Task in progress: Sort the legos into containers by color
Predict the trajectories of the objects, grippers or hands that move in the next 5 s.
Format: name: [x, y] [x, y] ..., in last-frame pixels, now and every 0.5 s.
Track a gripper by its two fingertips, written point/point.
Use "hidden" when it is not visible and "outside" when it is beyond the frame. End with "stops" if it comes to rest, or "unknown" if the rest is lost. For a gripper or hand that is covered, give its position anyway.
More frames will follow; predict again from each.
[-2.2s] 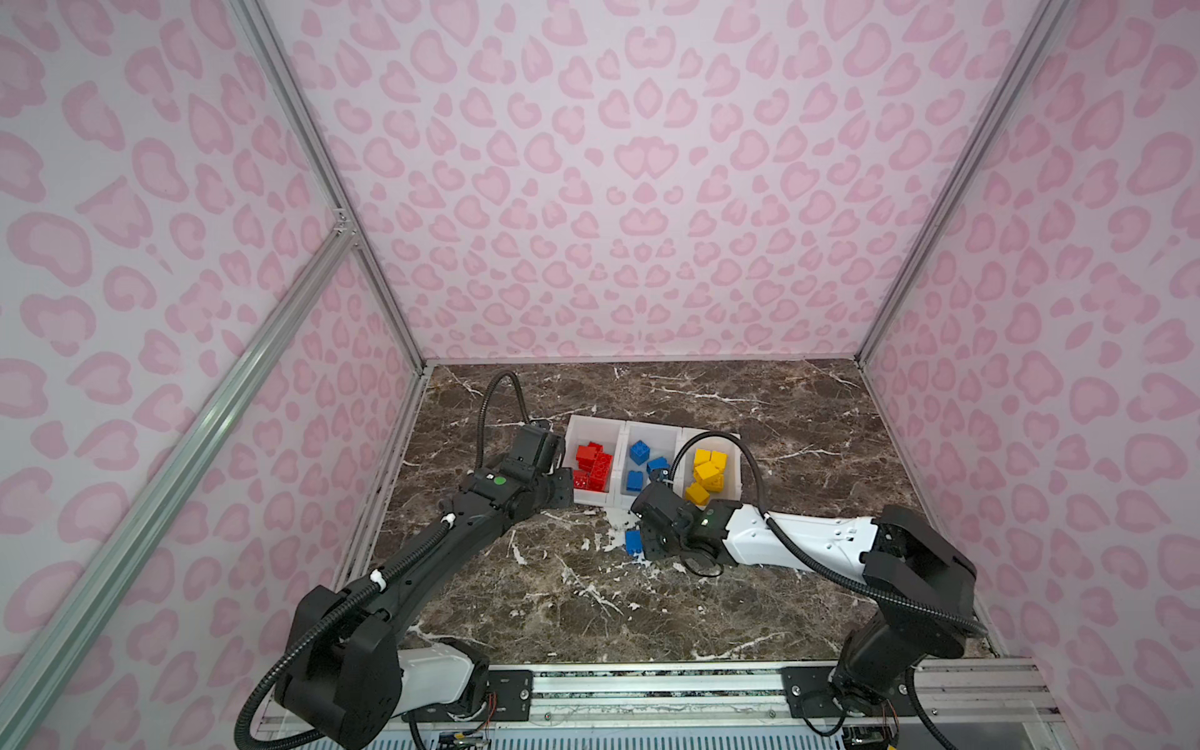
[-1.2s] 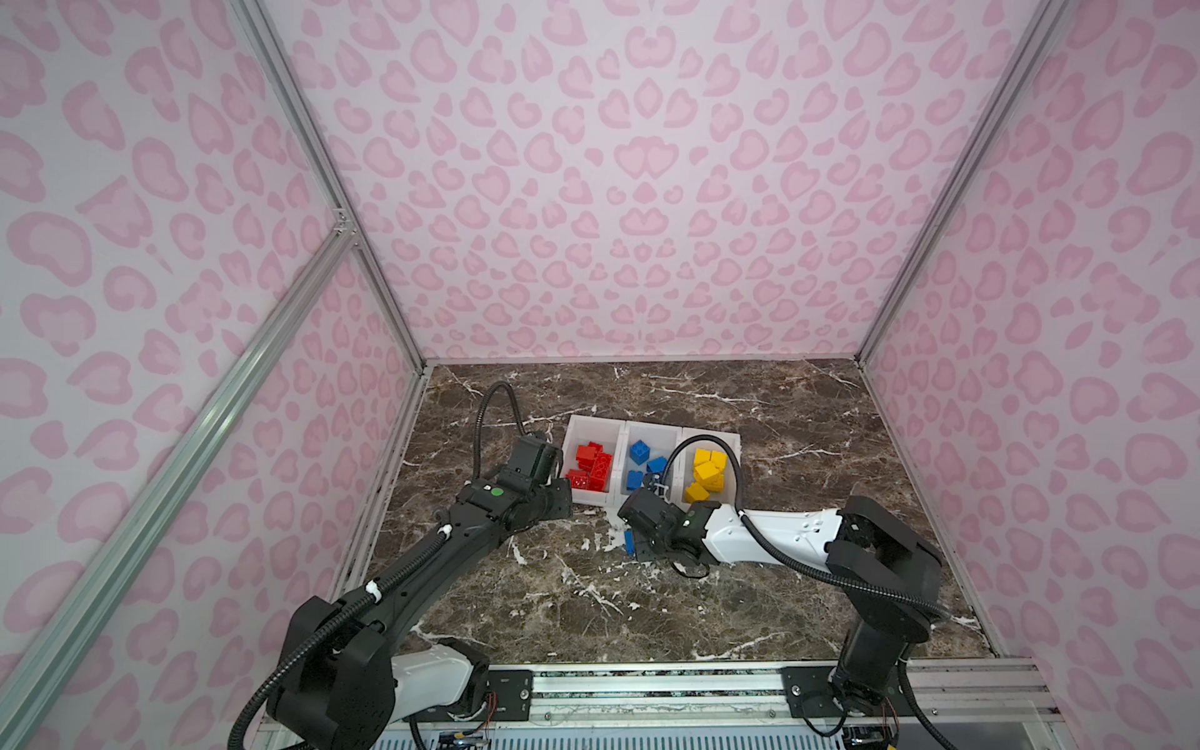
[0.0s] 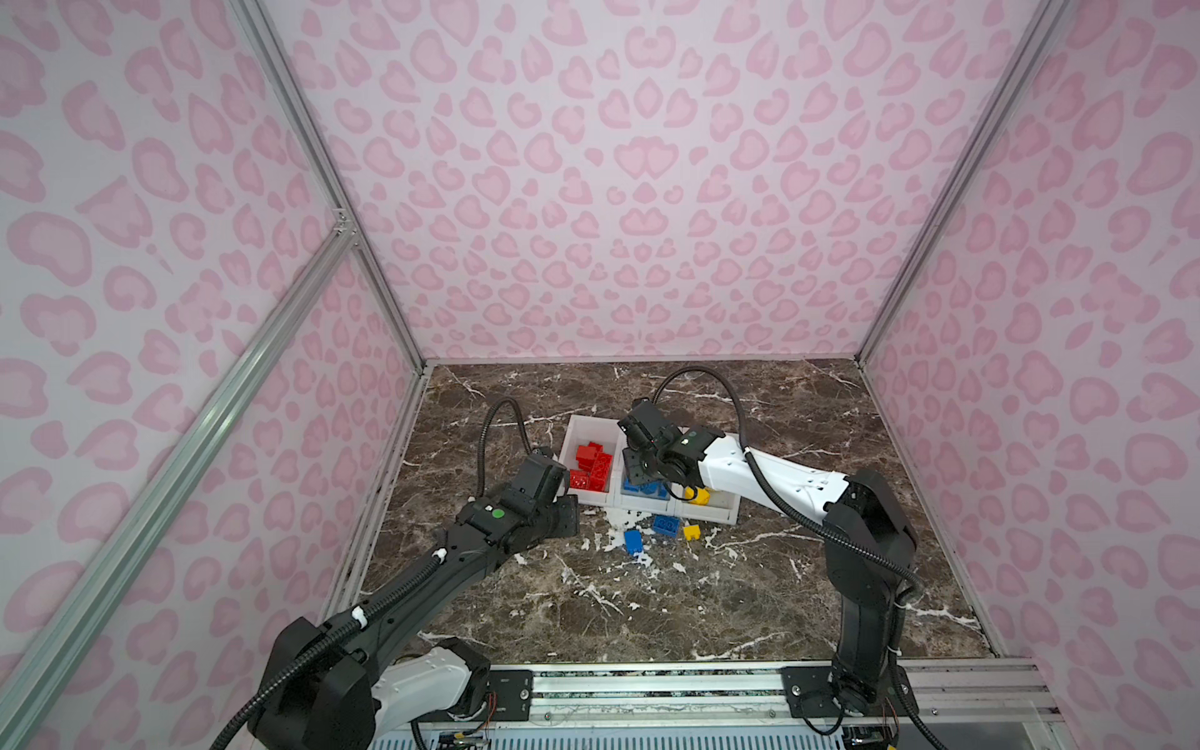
blue lego brick: [634, 542] [634, 542] [634, 542] [634, 542] hidden hidden hidden hidden hidden [637, 488] [637, 489]
robot's left gripper: [551, 512]/[578, 510] [555, 515]/[583, 514] [568, 525]/[598, 526] [601, 532]/[632, 537] [621, 534]/[650, 540] [627, 537]/[647, 543] [631, 534]/[645, 537] [640, 511]/[654, 515] [638, 456]/[654, 460] [628, 456]/[653, 462] [622, 455]/[648, 461]
robot's right gripper: [630, 465]/[653, 460] [641, 468]/[666, 464] [658, 477]/[683, 473] [681, 488]/[707, 486] [691, 489]/[717, 488] [695, 491]/[721, 490] [696, 491]/[721, 490] [699, 489]/[724, 489] stops

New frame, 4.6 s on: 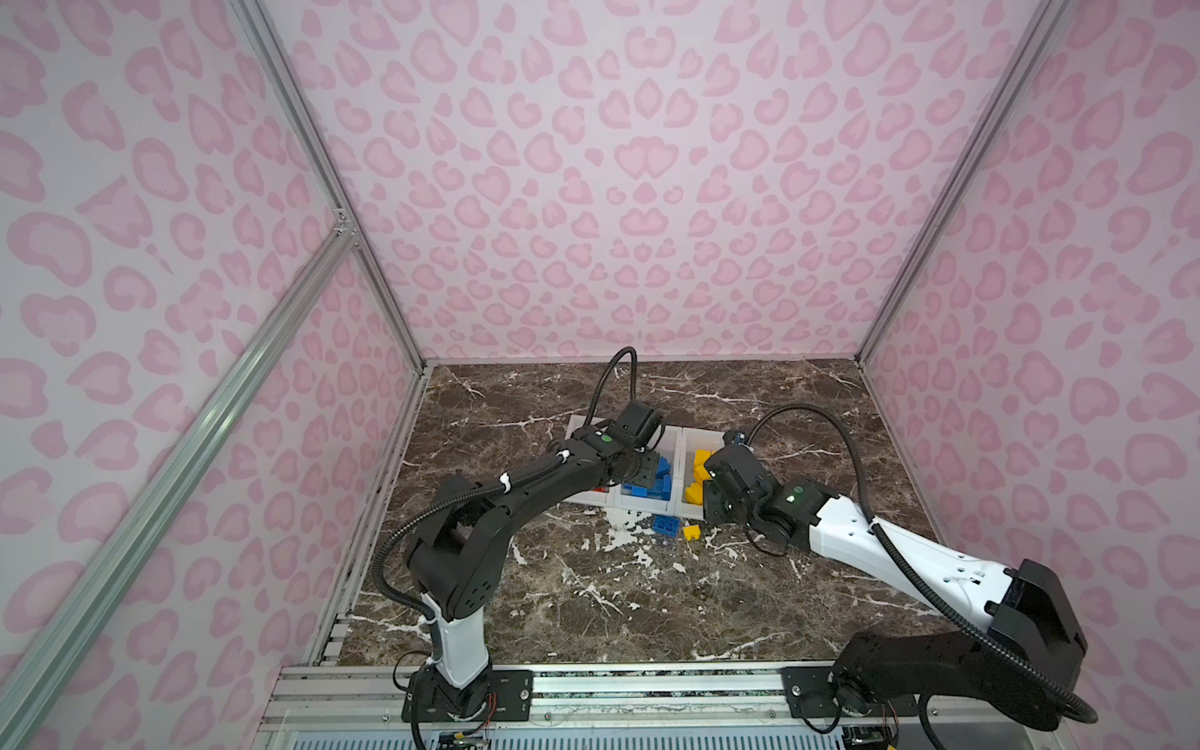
small yellow lego brick: [692, 532] [692, 532] [692, 532] hidden hidden hidden hidden hidden [716, 502] stops
robot's left gripper: [625, 460]/[651, 466] [619, 456]/[645, 461] [591, 469]/[618, 473] [574, 489]/[602, 491] [570, 496]/[598, 497] [568, 497]/[596, 498] [568, 497]/[596, 497] [571, 499]/[598, 499] [573, 500]/[600, 501] [576, 502]/[604, 504] [597, 511]/[624, 515]
robot's right gripper: [704, 495]/[731, 495] [701, 498]/[728, 497] [701, 532]/[726, 530] [682, 533]/[708, 531] [682, 531]/[705, 530] [683, 530]/[698, 529] [682, 528]/[695, 527] [701, 478]/[714, 479] [697, 474]/[725, 474] [702, 474]/[729, 474] [708, 479]/[734, 479]

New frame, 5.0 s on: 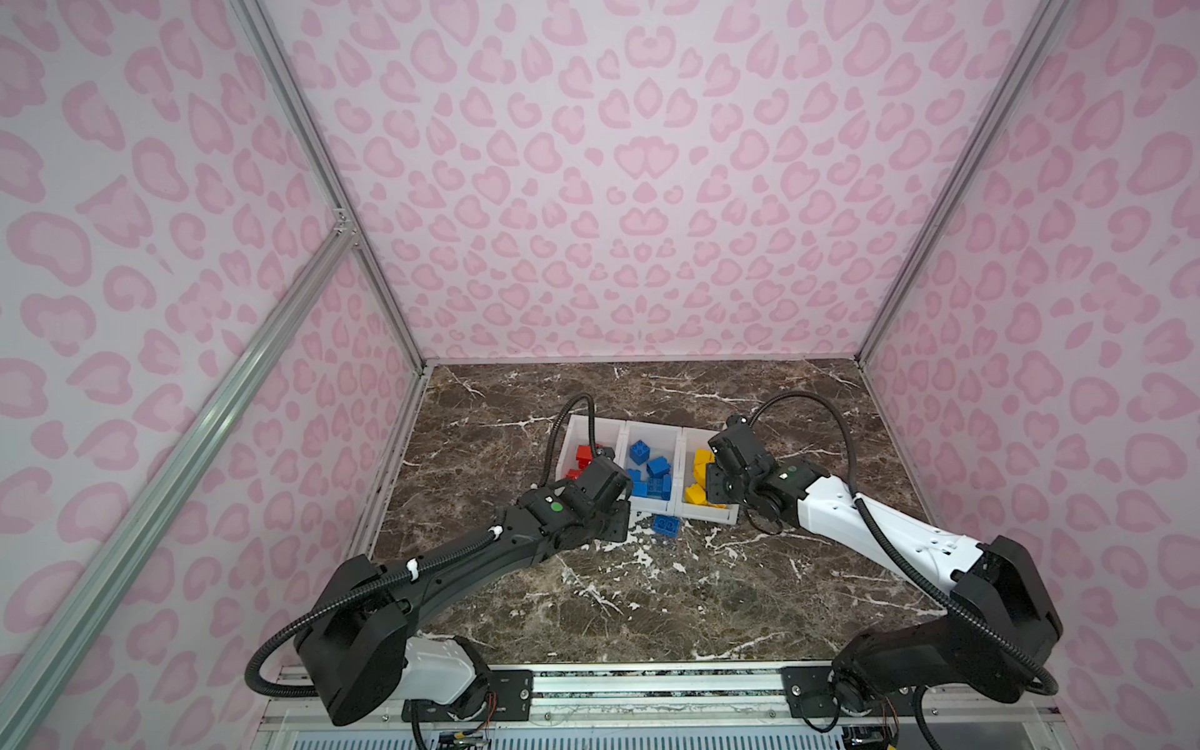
long blue lego brick: [666, 525] [666, 525] hidden hidden hidden hidden hidden hidden [641, 476] stops
robot's left gripper: [600, 511]/[627, 515] [631, 518]/[658, 526] [648, 516]/[674, 525] [654, 517]/[680, 528] [658, 519]/[680, 530] [657, 526]/[677, 536] [658, 508]/[680, 518] [647, 448]/[668, 455] [636, 446]/[661, 454] [625, 436]/[652, 443] [496, 410]/[539, 405]
robot's right gripper: [708, 479]/[735, 480] [722, 484]/[749, 486] [726, 486]/[754, 488] [727, 487]/[754, 489] [728, 489]/[755, 491] [729, 490]/[756, 493] [728, 491]/[755, 493] [731, 489]/[758, 492] [732, 494]/[762, 497] [733, 493]/[763, 496] [747, 483]/[778, 487]

